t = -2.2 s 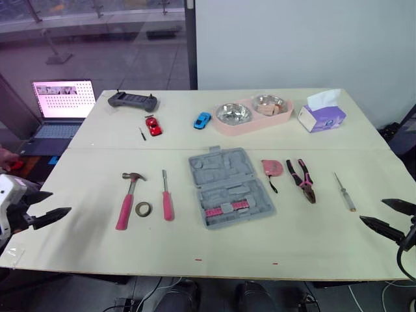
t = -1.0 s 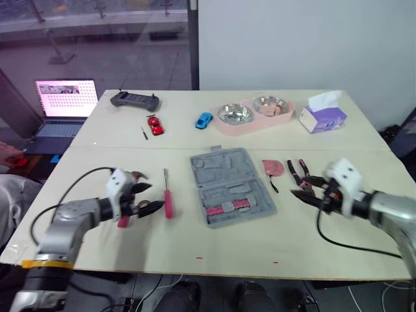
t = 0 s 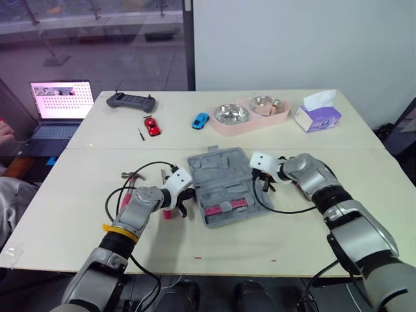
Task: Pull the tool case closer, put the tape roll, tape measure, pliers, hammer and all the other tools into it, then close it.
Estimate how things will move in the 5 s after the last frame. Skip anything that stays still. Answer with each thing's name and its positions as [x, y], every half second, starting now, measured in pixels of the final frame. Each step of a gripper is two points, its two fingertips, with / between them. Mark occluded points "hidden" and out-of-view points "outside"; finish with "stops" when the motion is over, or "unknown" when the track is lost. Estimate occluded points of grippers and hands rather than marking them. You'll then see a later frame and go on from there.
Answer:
grey tool case: [230, 187] [229, 202] [229, 218] [231, 242] [231, 247] [231, 247] [231, 247] [230, 248] stops
left gripper: [194, 190]/[196, 193] [195, 200]/[196, 203] [195, 212]/[197, 214] [194, 231]/[196, 233] [163, 233]/[165, 235] [125, 230]/[126, 232] [86, 227]/[88, 229] [71, 222]/[81, 230] [76, 214]/[91, 230] [136, 200]/[138, 225] [144, 201]/[142, 231]
right gripper: [256, 175]/[256, 179] [258, 190]/[257, 193] [260, 206]/[259, 210] [265, 232]/[264, 235] [295, 232]/[292, 237] [332, 226]/[326, 233] [369, 220]/[360, 230] [379, 214]/[364, 229] [362, 204]/[343, 225] [259, 178]/[252, 208] [250, 174]/[242, 201]

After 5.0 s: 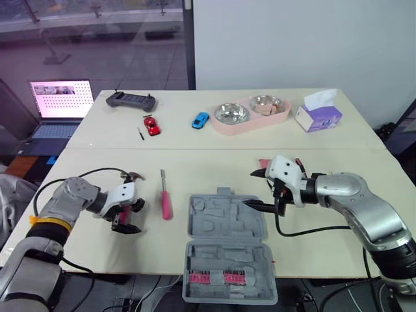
black tape roll: [140, 210] [144, 211] [153, 207] [187, 192] [194, 201] stops
left gripper: [144, 201]/[142, 231] [145, 209]/[147, 216] [153, 206]/[155, 212] [187, 192]/[188, 198] [194, 201]/[196, 208] [197, 196]/[198, 207] [199, 190]/[198, 203] [199, 195]/[199, 200] [201, 199]/[201, 205] [200, 199]/[200, 206] [157, 189]/[158, 196]
right gripper: [250, 174]/[242, 201] [252, 174]/[243, 200] [252, 173]/[243, 199] [254, 173]/[244, 199] [255, 176]/[244, 201] [256, 175]/[244, 201] [256, 175]/[244, 201] [256, 175]/[244, 200] [257, 175]/[244, 200] [257, 176]/[245, 201] [302, 185]/[284, 207]

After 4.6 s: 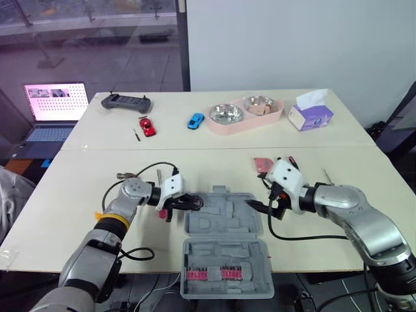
pink tape measure: [265, 165] [265, 165] [266, 166] [267, 167] [267, 167] [265, 167] [261, 165] [263, 165] [277, 186] [280, 227] [283, 252]
left gripper: [200, 200]/[200, 206] [147, 186]/[148, 194] [102, 194]/[110, 206] [81, 210]/[96, 228] [147, 208]/[158, 235] [169, 210]/[178, 241] [166, 196]/[176, 226] [166, 192]/[179, 221] [176, 192]/[187, 221] [182, 196]/[191, 226] [186, 199]/[195, 229]
right gripper: [257, 176]/[245, 201] [313, 187]/[294, 208] [356, 200]/[333, 219] [368, 215]/[343, 233] [302, 198]/[276, 204] [283, 179]/[255, 183] [276, 170]/[252, 174] [269, 169]/[260, 171] [282, 191]/[273, 193] [287, 235]/[278, 239] [296, 263]/[282, 268]

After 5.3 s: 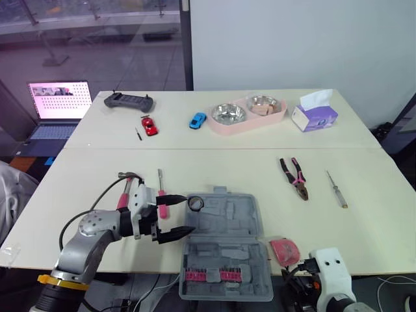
pink tape measure: [285, 252] [285, 252] [287, 253] [287, 253] [274, 236] [259, 217] [248, 206] [245, 205] [243, 204] [240, 202] [238, 200]
left gripper: [188, 198]/[196, 228] [187, 201]/[195, 230] [185, 203]/[191, 235] [183, 206]/[186, 242] [183, 199]/[187, 234] [184, 192]/[189, 224] [185, 188]/[191, 219] [187, 190]/[192, 222] [187, 193]/[192, 227] [185, 196]/[191, 229] [184, 198]/[190, 231]
right gripper: [304, 265]/[282, 270] [307, 240]/[299, 266] [285, 235]/[300, 270] [277, 238]/[294, 268] [268, 224]/[279, 250] [258, 208]/[262, 228] [250, 198]/[250, 215] [246, 197]/[246, 214] [244, 196]/[243, 212] [242, 194]/[240, 211] [241, 193]/[238, 209]

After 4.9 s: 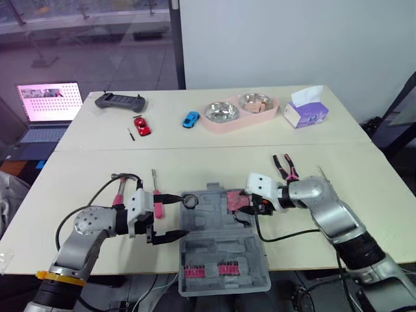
left gripper: [184, 198]/[190, 231] [185, 197]/[192, 229] [186, 196]/[192, 228] [159, 198]/[168, 226] [74, 208]/[90, 228] [75, 209]/[92, 227] [129, 190]/[141, 212] [156, 184]/[167, 210] [159, 189]/[172, 215] [161, 192]/[173, 219] [164, 186]/[177, 212]
right gripper: [240, 193]/[237, 209] [243, 193]/[240, 208] [244, 195]/[240, 208] [260, 194]/[253, 208] [354, 216]/[335, 233] [361, 222]/[337, 238] [337, 209]/[309, 219] [320, 197]/[292, 202] [311, 188]/[287, 192] [305, 180]/[286, 184] [298, 179]/[285, 183]

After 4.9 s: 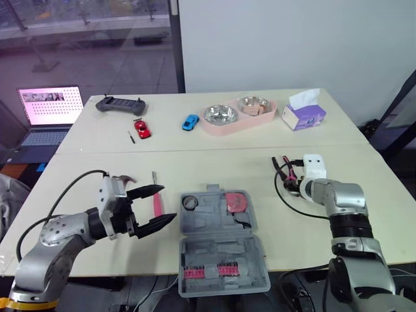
pink and black pliers: [287, 176] [288, 176] [282, 155] [258, 177] [233, 198] [209, 219] stops
left gripper: [164, 187]/[177, 213] [163, 182]/[176, 208] [157, 176]/[171, 201] [154, 187]/[166, 213] [151, 198]/[162, 226] [148, 209]/[157, 238] [148, 206]/[158, 235] [150, 201]/[159, 229] [149, 199]/[159, 226] stops
right gripper: [300, 178]/[285, 183] [293, 181]/[287, 183] [291, 168]/[285, 171] [267, 183]/[263, 187] [243, 198]/[241, 203] [220, 214]/[218, 220] [217, 213]/[216, 220] [200, 198]/[194, 212] [193, 222]/[190, 226] [199, 218]/[197, 222] [198, 220]/[197, 225]

